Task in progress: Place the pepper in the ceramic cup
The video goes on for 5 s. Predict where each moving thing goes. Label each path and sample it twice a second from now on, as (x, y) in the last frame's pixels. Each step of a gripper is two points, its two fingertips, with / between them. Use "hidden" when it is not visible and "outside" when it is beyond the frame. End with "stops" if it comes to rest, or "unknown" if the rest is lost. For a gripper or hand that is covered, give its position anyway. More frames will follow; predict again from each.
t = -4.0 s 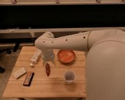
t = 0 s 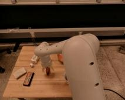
robot's right gripper: (43, 71)/(53, 69) (43, 72)/(54, 70) (45, 73)/(53, 71) (49, 71)/(50, 71) (48, 67)/(49, 67) (47, 65)/(51, 64) (41, 69)/(53, 64) (40, 71)/(52, 65) (40, 72)/(52, 66) (42, 73)/(53, 67) (45, 72)/(50, 70)

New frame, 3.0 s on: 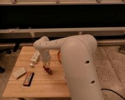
dark red pepper: (47, 70) (47, 70) (47, 70) (47, 70) (47, 70) (48, 69) (47, 67) (47, 64) (48, 59) (50, 55) (53, 53)
robot's right gripper: (41, 69)/(53, 64) (40, 71)/(52, 65) (40, 72)/(52, 66) (42, 73)/(53, 67) (45, 72)/(50, 70) (47, 70)/(48, 69) (47, 68)/(48, 67) (47, 65)/(48, 64) (46, 60)/(47, 59) (49, 55)/(50, 55) (52, 54)/(53, 53)

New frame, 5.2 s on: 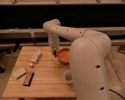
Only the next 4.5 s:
dark red pepper: (55, 53) (58, 53) (64, 55) (68, 60) (70, 65) (71, 70) (72, 74) (72, 74) (71, 74) (69, 78)
robot's right gripper: (54, 54)/(55, 53) (57, 53)/(57, 53) (62, 55)/(63, 55) (67, 58)/(67, 58) (69, 64)/(70, 64) (70, 69)/(71, 69) (70, 71)/(71, 71) (66, 73)/(74, 70) (62, 74)/(77, 68) (61, 73)/(77, 67)

